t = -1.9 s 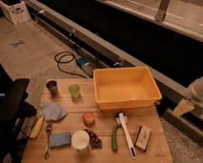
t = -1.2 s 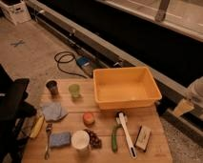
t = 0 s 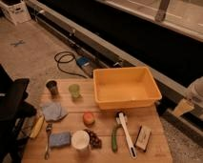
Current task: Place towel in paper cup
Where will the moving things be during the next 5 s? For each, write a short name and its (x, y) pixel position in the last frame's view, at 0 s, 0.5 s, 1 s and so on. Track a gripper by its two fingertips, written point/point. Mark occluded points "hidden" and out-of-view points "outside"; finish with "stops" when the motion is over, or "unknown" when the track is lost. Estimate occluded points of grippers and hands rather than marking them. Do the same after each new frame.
robot's right gripper: (175, 113)/(185, 93) (172, 109)/(181, 89) (149, 106)/(154, 84) (139, 106)/(143, 84) (138, 105)/(143, 83) (120, 100)/(123, 77) (97, 101)/(96, 78) (90, 102)/(88, 80) (89, 102)/(86, 80) (77, 105)/(72, 85) (72, 107)/(67, 89)

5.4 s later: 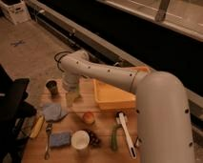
gray towel: (54, 112) (54, 112) (54, 112) (54, 112) (54, 112) (54, 113) (53, 113) (53, 114) (53, 114) (53, 114) (50, 112)
robot's right gripper: (69, 107)/(64, 89) (67, 110)/(61, 93) (67, 110)/(61, 93) (59, 113)/(52, 97) (54, 119)/(45, 105) (56, 122)/(50, 111) (54, 118)/(52, 114) (54, 117)/(53, 116) (54, 117)/(53, 116) (54, 117)/(53, 116) (54, 115)/(53, 114)

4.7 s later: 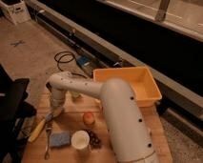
gray towel: (53, 114) (48, 111) (47, 110) (58, 111) (62, 114) (63, 115) (65, 116) (69, 123) (73, 132) (74, 134) (75, 137)
robot's right gripper: (54, 117)/(53, 116) (52, 113)/(51, 112) (51, 111)/(50, 109) (63, 112)/(62, 111) (66, 115)/(65, 114) (67, 116)/(66, 115) (68, 115)/(67, 114) (72, 126)/(72, 124) (76, 135)/(76, 134) (82, 147)/(78, 136) (84, 150)/(78, 132)

